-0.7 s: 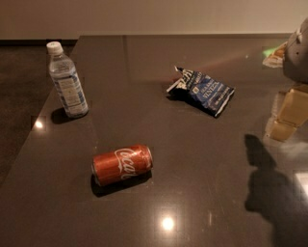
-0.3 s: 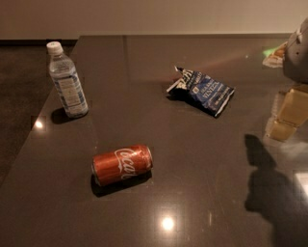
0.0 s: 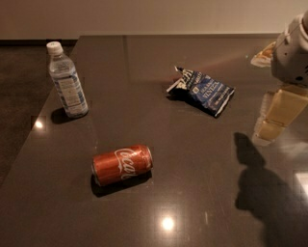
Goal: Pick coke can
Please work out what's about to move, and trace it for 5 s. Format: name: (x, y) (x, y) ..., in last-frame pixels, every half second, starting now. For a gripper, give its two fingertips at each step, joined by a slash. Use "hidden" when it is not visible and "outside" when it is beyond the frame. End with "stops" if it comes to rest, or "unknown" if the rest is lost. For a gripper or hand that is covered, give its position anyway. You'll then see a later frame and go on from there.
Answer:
red coke can: (122, 165) (122, 165) (122, 165) (122, 165) (122, 165) (122, 164) (123, 164) (126, 158) (134, 141) (141, 122) (144, 106)
robot gripper: (259, 143)/(252, 63) (226, 146)/(215, 72) (198, 154)/(185, 83) (174, 165)/(161, 95) (155, 181)/(141, 109) (146, 180)/(135, 125) (137, 179)/(129, 142) (133, 173)/(127, 147) (141, 158)/(134, 131) (151, 140)/(140, 109) (155, 125)/(143, 93)

